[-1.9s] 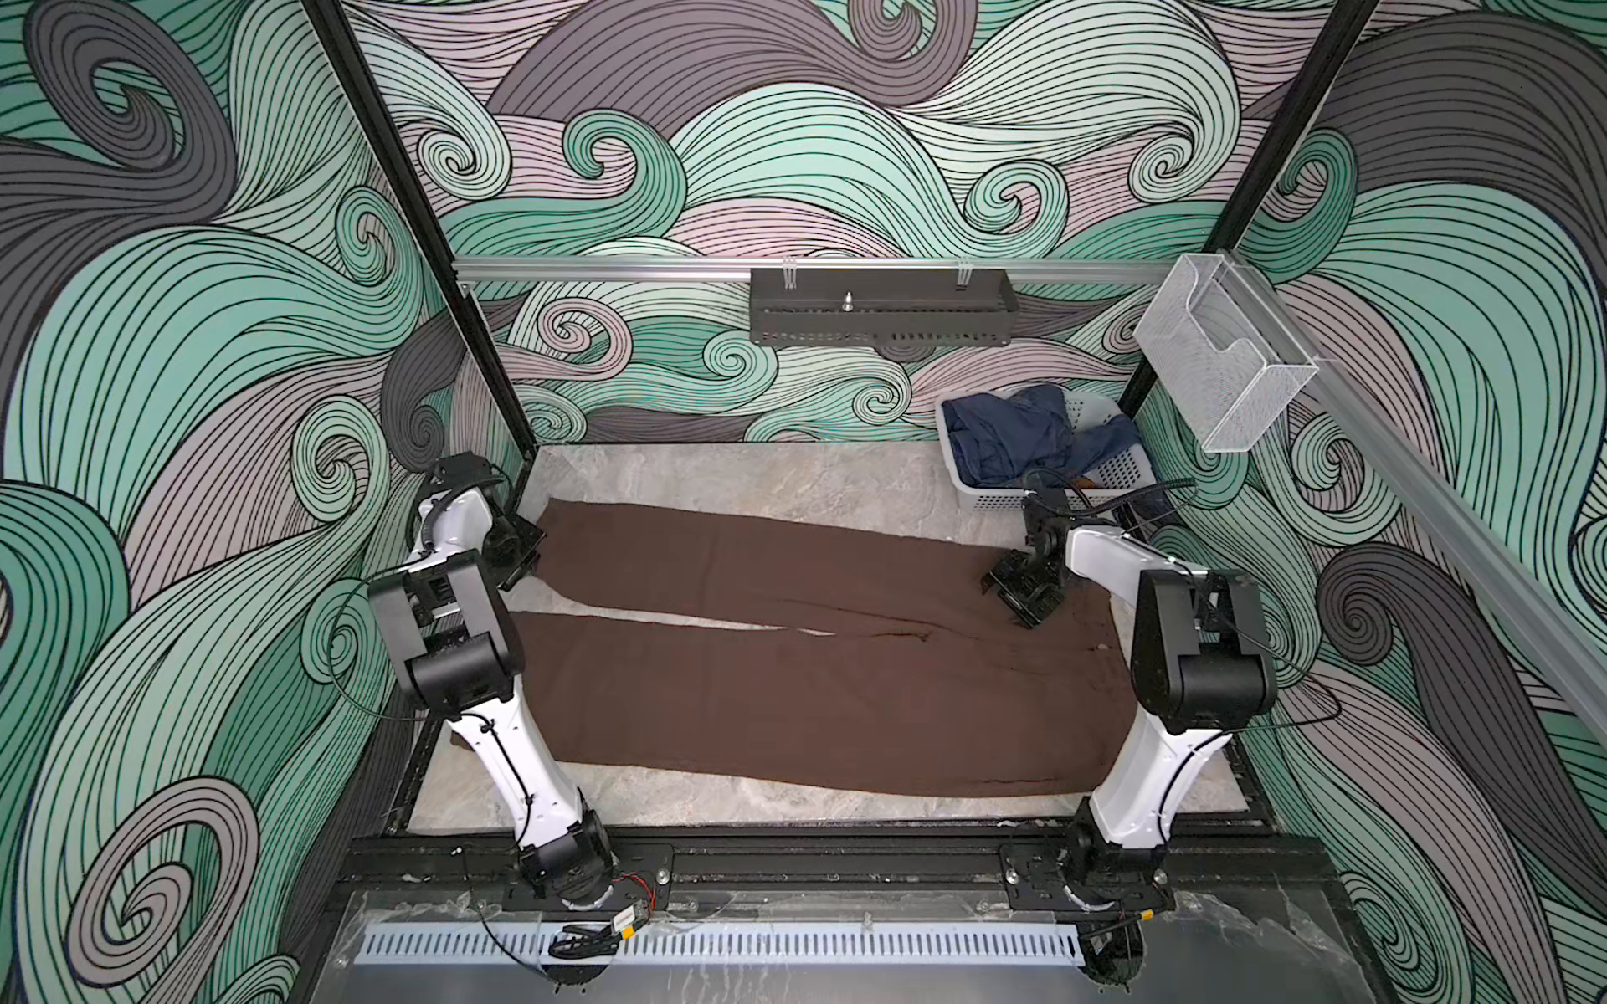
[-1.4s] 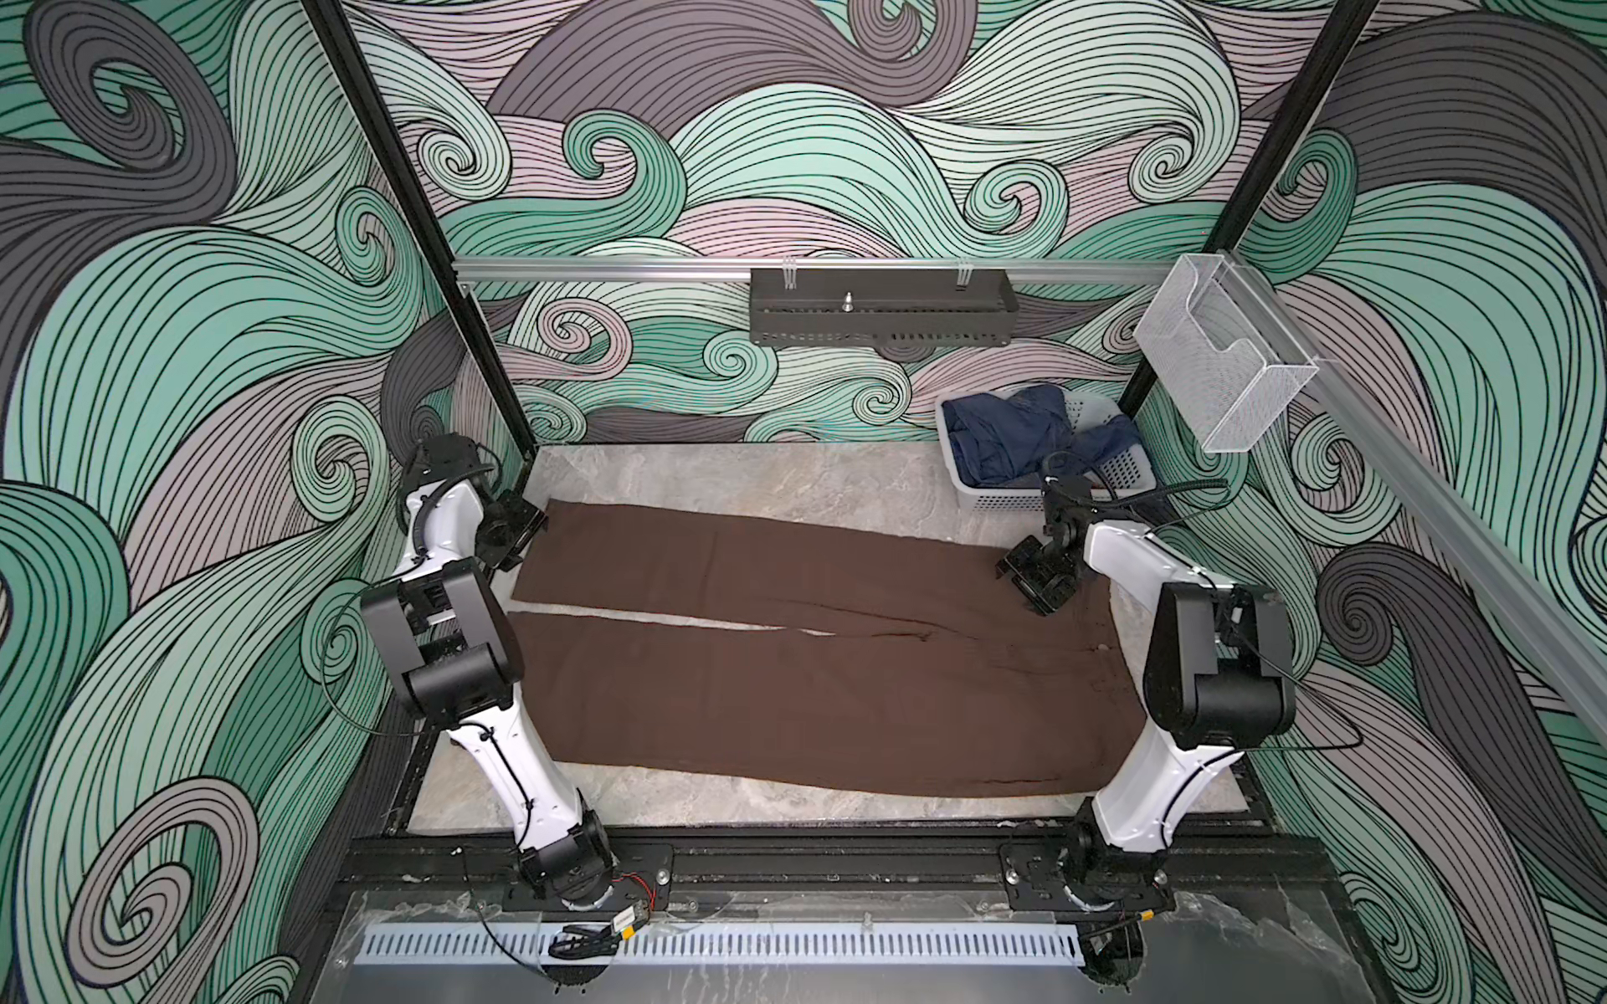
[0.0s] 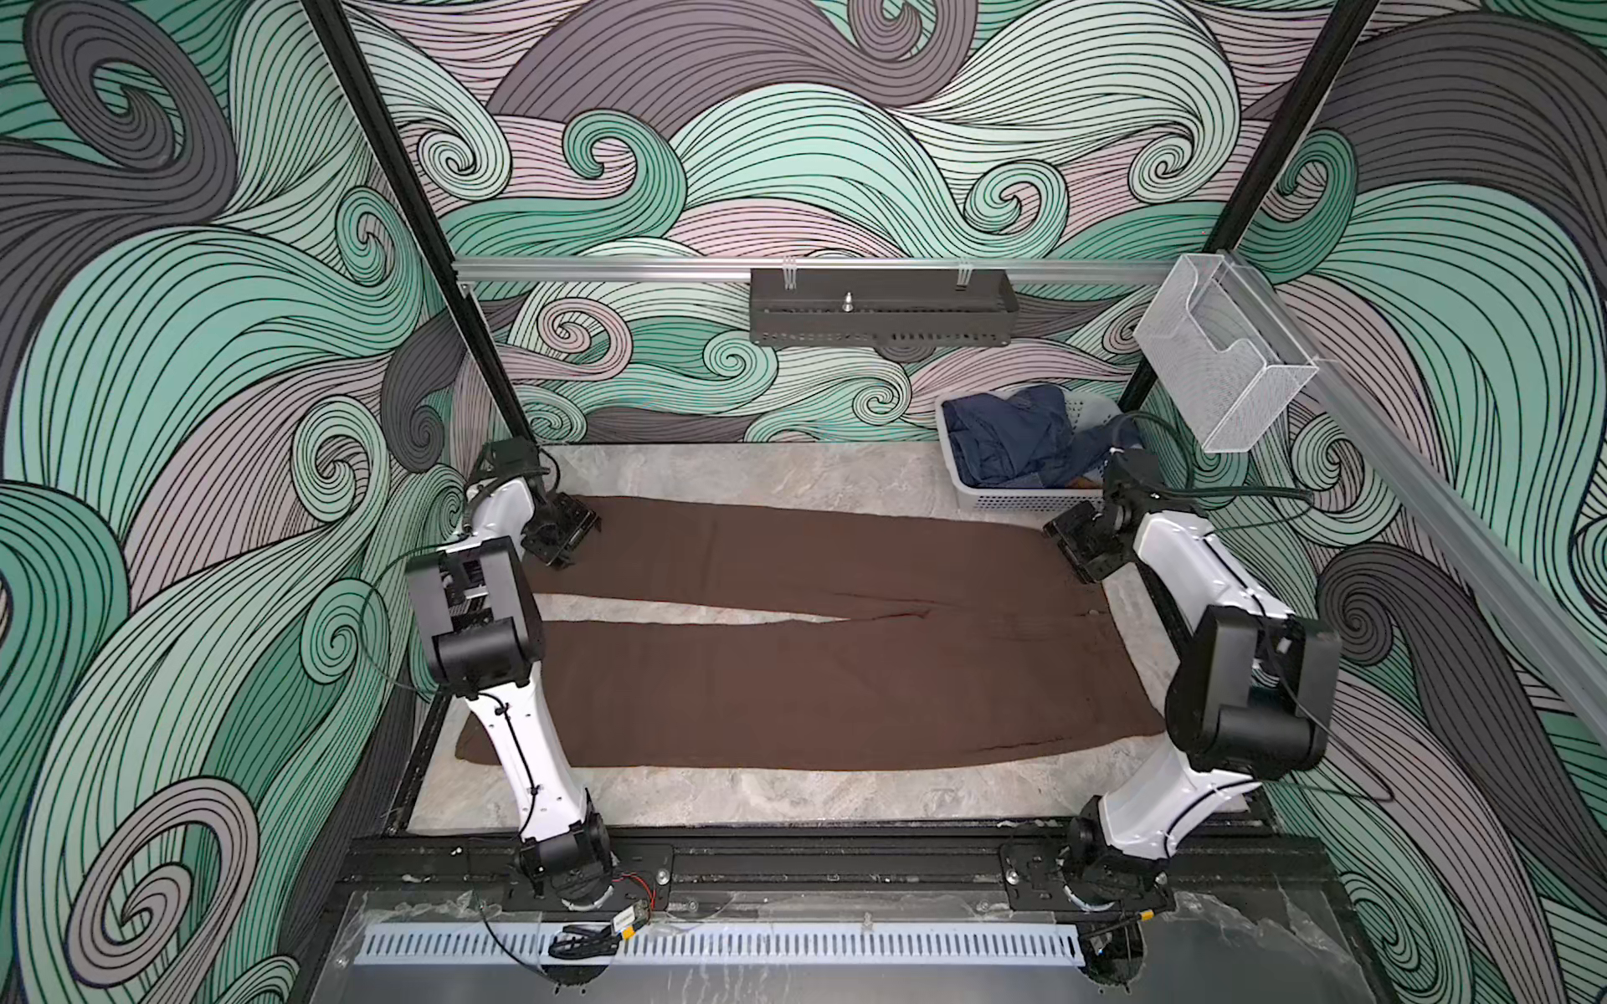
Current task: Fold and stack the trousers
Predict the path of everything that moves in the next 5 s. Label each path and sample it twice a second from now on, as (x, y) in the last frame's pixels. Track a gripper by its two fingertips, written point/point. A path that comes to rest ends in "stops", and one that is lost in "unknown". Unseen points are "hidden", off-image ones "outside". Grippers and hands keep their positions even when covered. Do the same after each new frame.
left gripper: (600, 520)/(575, 555) (603, 570)/(570, 620) (612, 626)/(577, 676) (599, 637)/(563, 690) (610, 623)/(578, 678) (624, 639)/(600, 686) (608, 612)/(586, 659) (602, 565)/(579, 614) (615, 540)/(590, 585) stops
right gripper: (1047, 530)/(1080, 577) (1057, 605)/(1092, 658) (1067, 654)/(1099, 707) (1079, 676)/(1116, 734) (1094, 662)/(1128, 720) (1088, 654)/(1114, 704) (1075, 669)/(1104, 717) (1087, 615)/(1110, 664) (1100, 526)/(1111, 573) (1083, 528)/(1092, 572) (1084, 536)/(1092, 576)

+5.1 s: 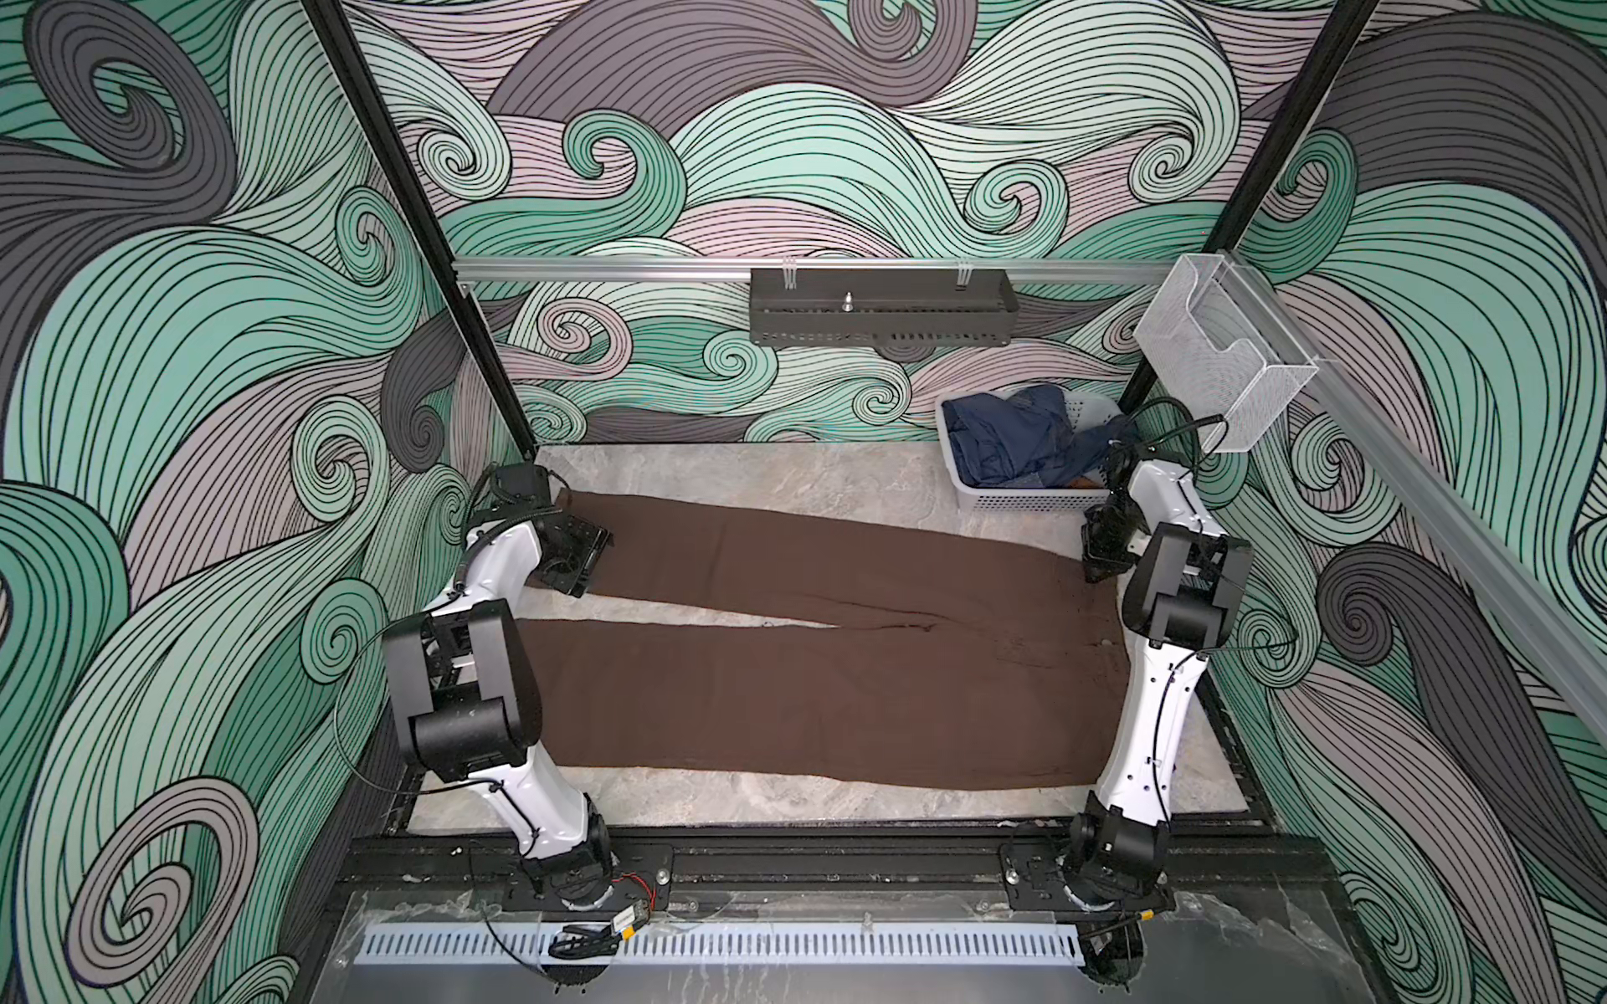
brown trousers: (813, 653) (813, 653) (812, 654) (811, 655) (807, 661) (804, 667) (803, 674) (803, 675) (814, 643) (818, 614) (816, 617)
left gripper: (610, 540)/(585, 585) (593, 494)/(565, 540) (587, 459)/(567, 502) (591, 458)/(571, 499) (581, 476)/(560, 514) (569, 485)/(549, 521) (566, 493)/(549, 522) (561, 507)/(552, 522) (542, 471)/(538, 484) (533, 448)/(530, 458) (517, 464)/(517, 474)
right gripper: (1085, 537)/(1092, 577) (1087, 547)/(1092, 567) (1080, 583)/(1085, 599) (1073, 601)/(1078, 616) (1088, 618)/(1091, 632) (1096, 639)/(1099, 651) (1103, 661)/(1106, 673) (1111, 647)/(1113, 660) (1124, 556)/(1129, 569) (1120, 516)/(1125, 529) (1120, 517)/(1125, 530)

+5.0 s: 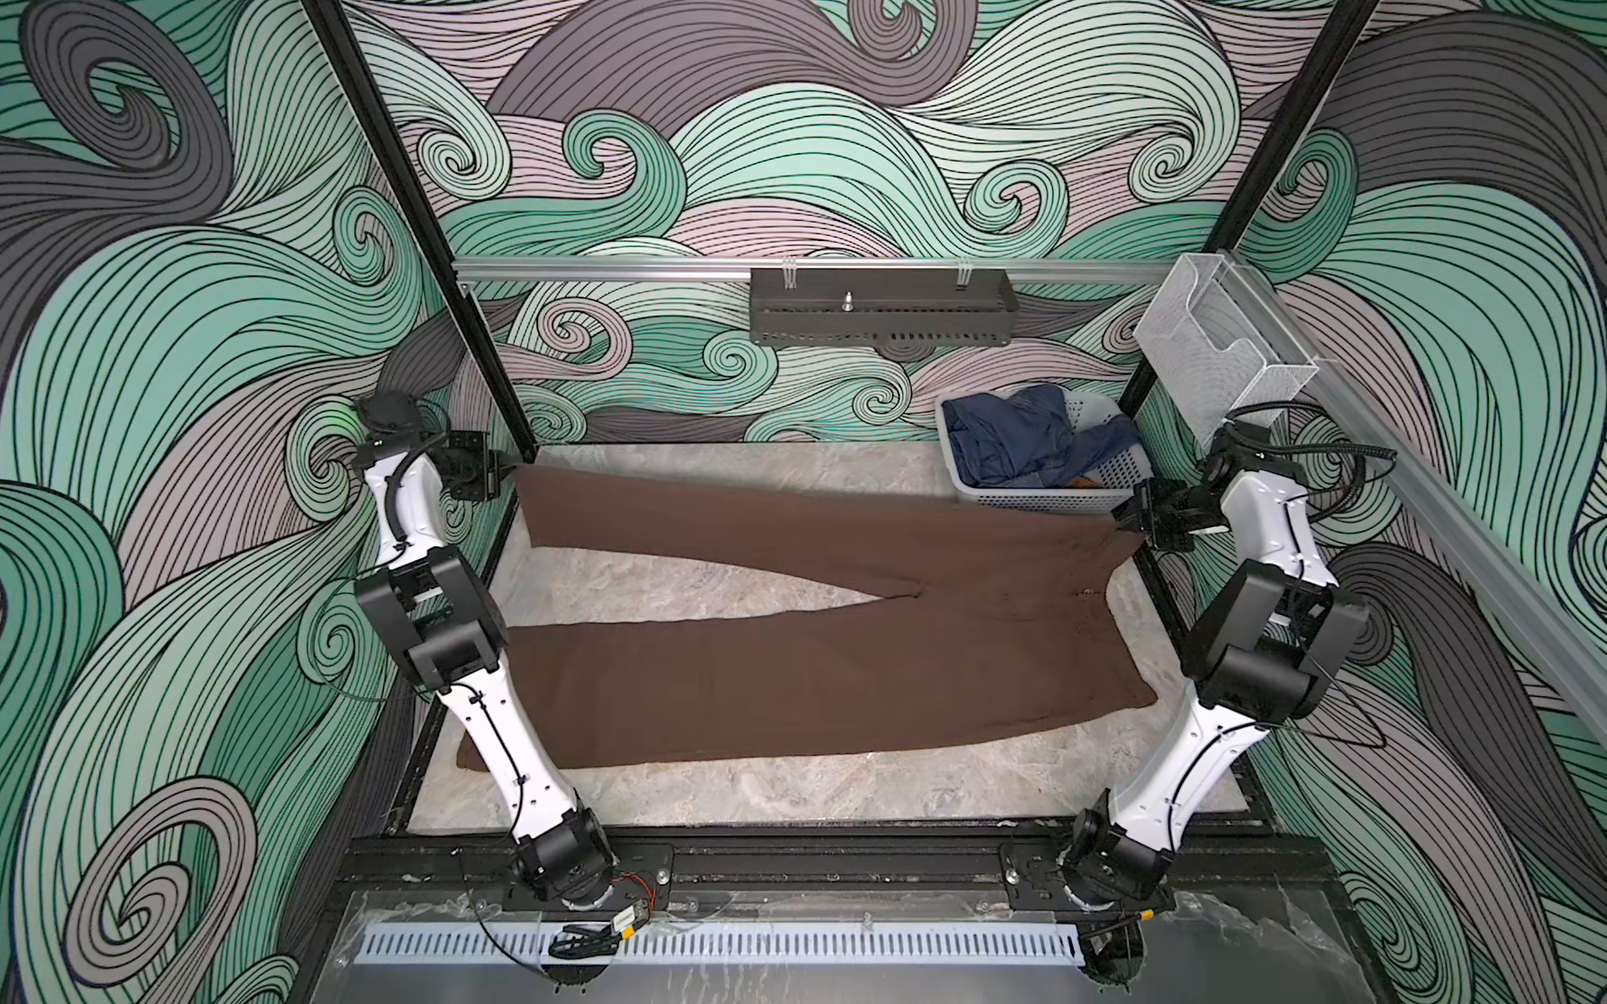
brown trousers: (816, 617) (806, 638) (799, 657) (802, 655) (810, 638) (796, 666) (799, 672) stops
left gripper: (517, 464)/(517, 474) (489, 516)/(489, 526) (464, 562)/(464, 572) (454, 558)/(454, 568) (464, 514)/(464, 524) (459, 573)/(459, 583) (458, 617)/(458, 627) (458, 647)/(458, 657) (461, 666)/(461, 676) (467, 693)/(467, 703) (465, 695)/(465, 705)
right gripper: (1120, 517)/(1125, 530) (1138, 553)/(1140, 564) (1156, 584)/(1156, 594) (1162, 577)/(1162, 587) (1157, 549)/(1157, 559) (1155, 605)/(1155, 615) (1148, 638)/(1148, 648) (1146, 657)/(1146, 667) (1149, 666)/(1149, 676) (1148, 683)/(1148, 693) (1142, 693)/(1145, 703)

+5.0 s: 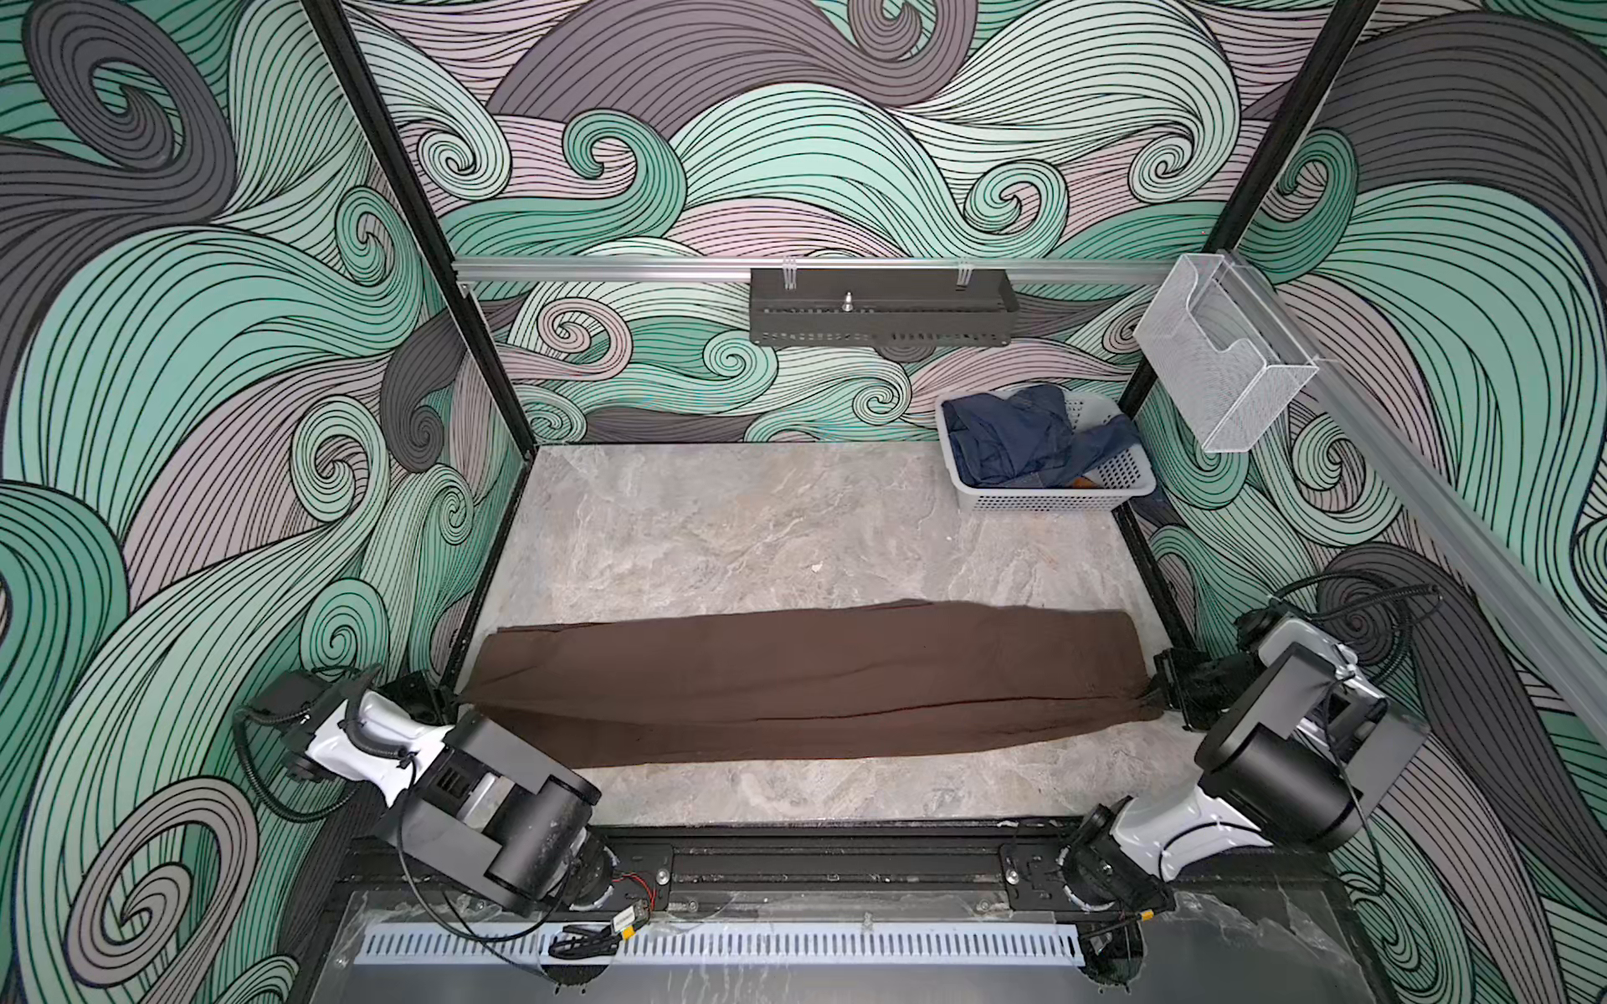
brown trousers: (801, 683) (801, 685) (801, 685) (801, 685) (801, 685) (804, 685) (806, 685) (806, 685) (821, 679) (837, 671) (848, 665)
left gripper: (465, 695)/(465, 705) (457, 698)/(454, 713) (449, 678)/(452, 718) (502, 661)/(501, 704) (554, 644)/(550, 691) (578, 639)/(573, 688) (583, 645)/(575, 695) (584, 656)/(575, 706) (599, 650)/(587, 698) (594, 616)/(578, 662) (572, 571)/(550, 615)
right gripper: (1142, 693)/(1145, 703) (1135, 698)/(1137, 708) (1145, 665)/(1163, 728) (1077, 663)/(1097, 717) (1009, 661)/(1031, 707) (985, 702)/(1012, 745) (997, 720)/(1024, 766) (1006, 667)/(1032, 710) (1026, 650)/(1053, 689) (1026, 644)/(1056, 683) (1007, 631)/(1041, 670)

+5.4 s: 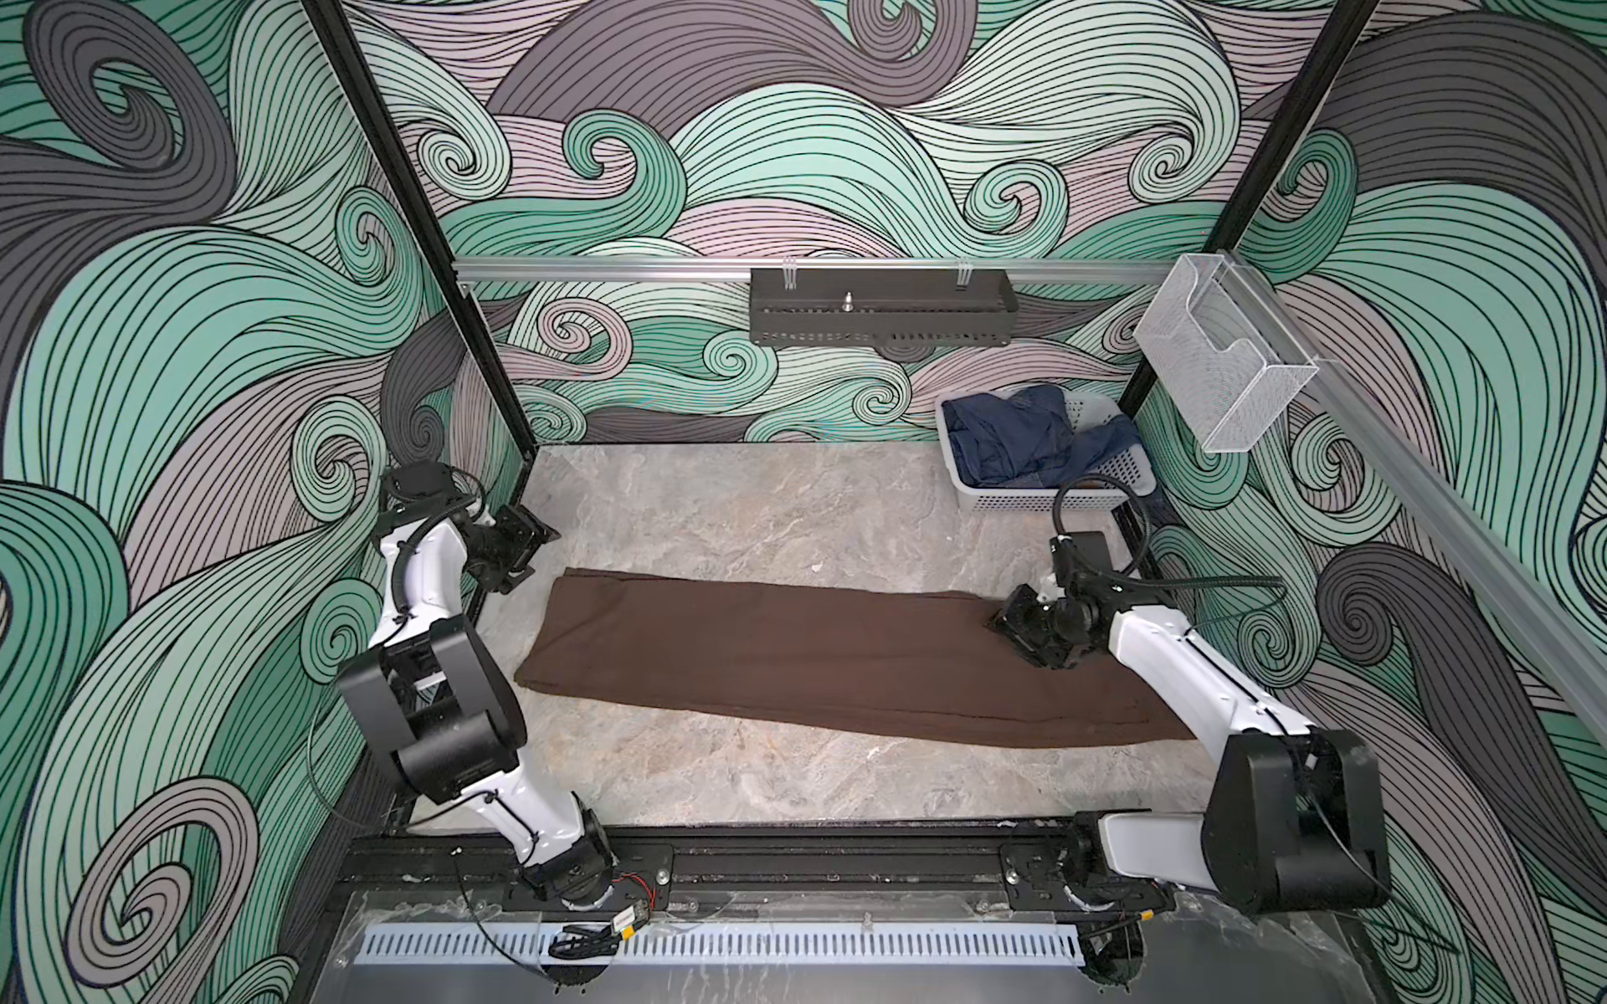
left gripper: (555, 535)/(527, 577) (560, 557)/(530, 592) (570, 572)/(545, 597) (563, 562)/(536, 586) (557, 552)/(527, 575) (555, 550)/(520, 578) (564, 587)/(532, 613) (556, 616)/(528, 641) (557, 615)/(532, 638) (564, 609)/(532, 636) (572, 607)/(536, 634)
right gripper: (992, 620)/(1029, 660) (972, 653)/(1014, 683) (974, 650)/(1012, 680) (973, 650)/(1012, 679) (972, 650)/(1012, 678) (968, 643)/(1010, 676) (970, 647)/(1011, 677) (986, 645)/(1026, 675) (1003, 643)/(1041, 675) stops

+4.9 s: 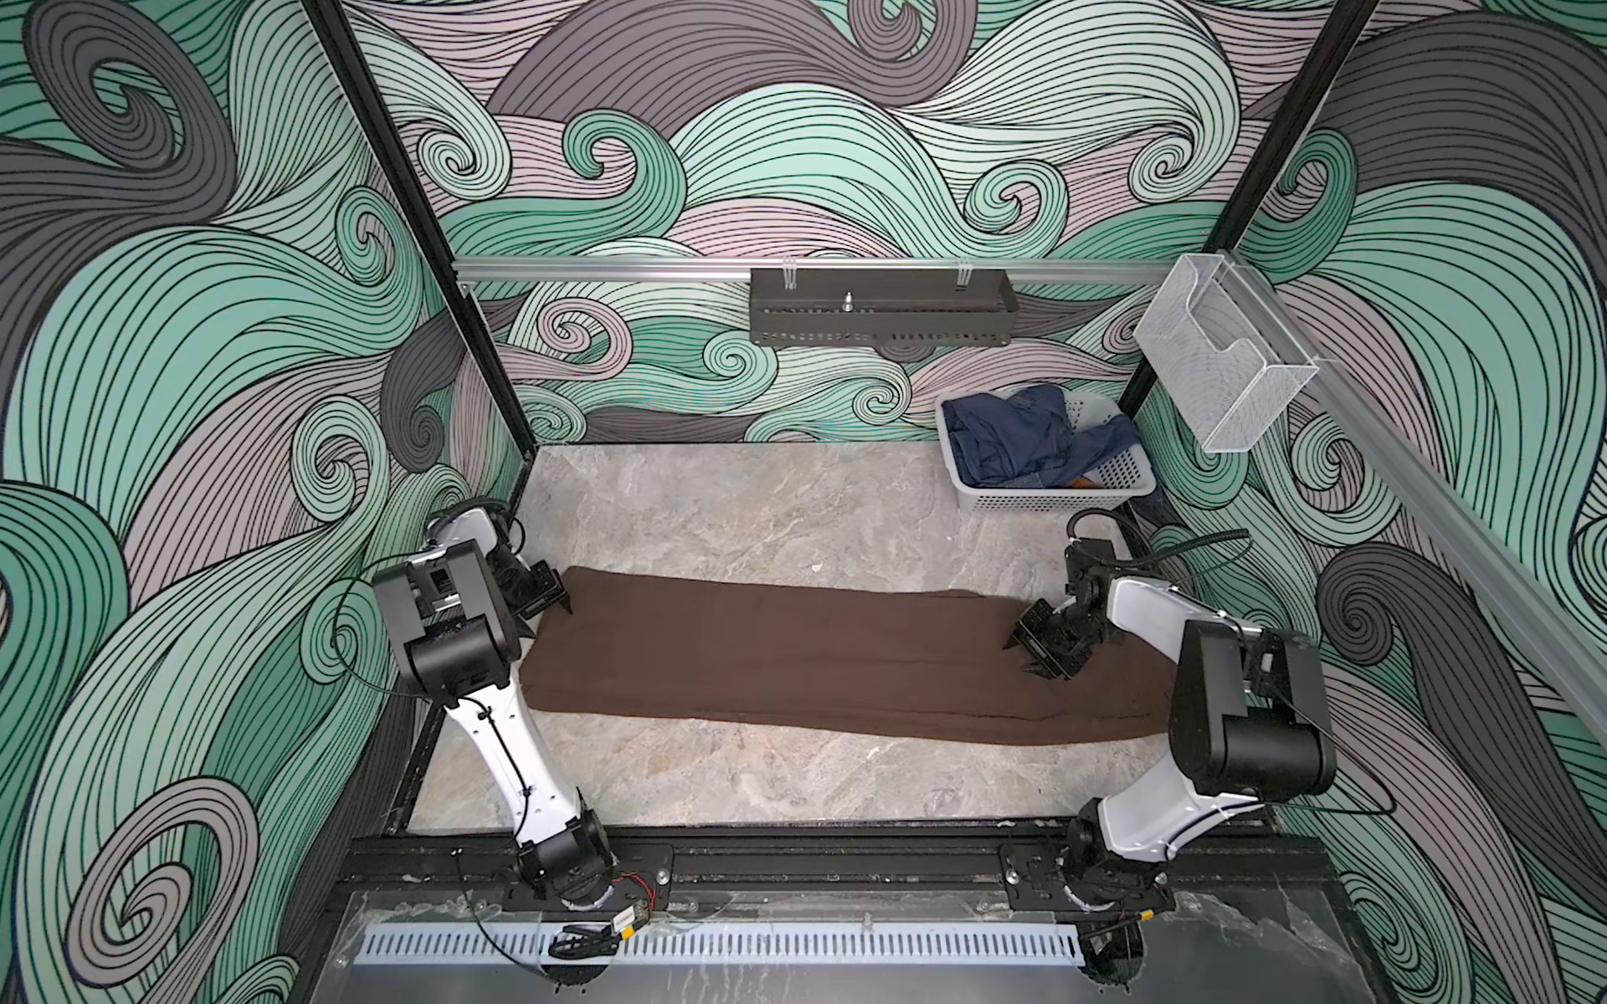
brown trousers: (856, 660) (856, 660) (856, 660) (853, 651) (841, 642) (819, 635) (822, 635) (834, 636) (856, 640) (875, 643) (889, 645)
left gripper: (570, 605)/(532, 635) (578, 613)/(546, 632) (578, 615)/(556, 626) (573, 585)/(557, 599) (563, 559)/(551, 574) (547, 542)/(537, 557) (569, 539)/(559, 552) (614, 542)/(604, 553) (686, 551)/(676, 561) (753, 565)/(740, 575) (811, 578)/(798, 588)
right gripper: (1004, 643)/(1042, 675) (1005, 643)/(1042, 675) (1007, 645)/(1044, 677) (998, 639)/(1037, 675) (989, 633)/(1030, 671) (984, 630)/(1027, 668) stops

